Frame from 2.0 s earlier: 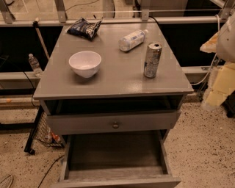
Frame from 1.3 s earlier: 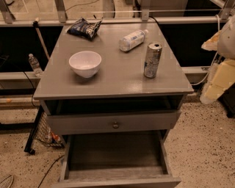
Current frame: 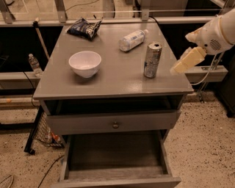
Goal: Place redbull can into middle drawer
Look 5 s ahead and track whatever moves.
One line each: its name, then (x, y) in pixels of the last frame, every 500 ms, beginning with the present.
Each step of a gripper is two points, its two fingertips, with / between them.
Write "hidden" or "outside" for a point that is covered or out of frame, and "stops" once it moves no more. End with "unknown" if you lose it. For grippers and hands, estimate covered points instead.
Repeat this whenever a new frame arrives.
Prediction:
silver Red Bull can: (152, 60) (152, 60) (152, 60) (151, 60) (152, 58) (152, 59) (149, 70) (149, 73) (139, 90) (130, 106) (129, 114)
robot gripper with yellow fingers: (172, 72)/(186, 36) (160, 69)/(175, 37) (148, 66)/(163, 36) (143, 60)/(150, 44) (143, 54)/(147, 43) (144, 55)/(147, 43) (141, 66)/(144, 53) (139, 70)/(143, 56) (129, 89)/(132, 73) (119, 107)/(122, 90) (119, 115)/(122, 99)

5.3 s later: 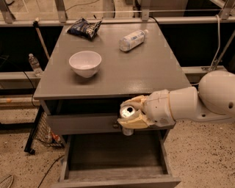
silver Red Bull can: (128, 120) (131, 126) (133, 131) (133, 138) (134, 144) (134, 149) (134, 153) (133, 154) (132, 155) stops
robot gripper with yellow fingers: (118, 121)/(122, 105) (123, 127)/(126, 112) (125, 131)/(129, 118) (125, 138)/(129, 125) (126, 143)/(131, 131) (127, 148)/(132, 137) (127, 151)/(132, 141) (127, 153)/(132, 143) (126, 153)/(130, 144) stops

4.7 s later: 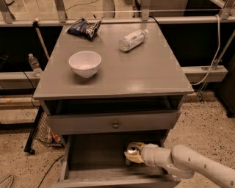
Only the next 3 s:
robot gripper with yellow fingers: (124, 153)/(129, 144) (124, 154)/(129, 144) (122, 157)/(129, 144) (121, 164)/(135, 138) (125, 167)/(141, 136) (136, 165)/(155, 136) (149, 163)/(171, 137)

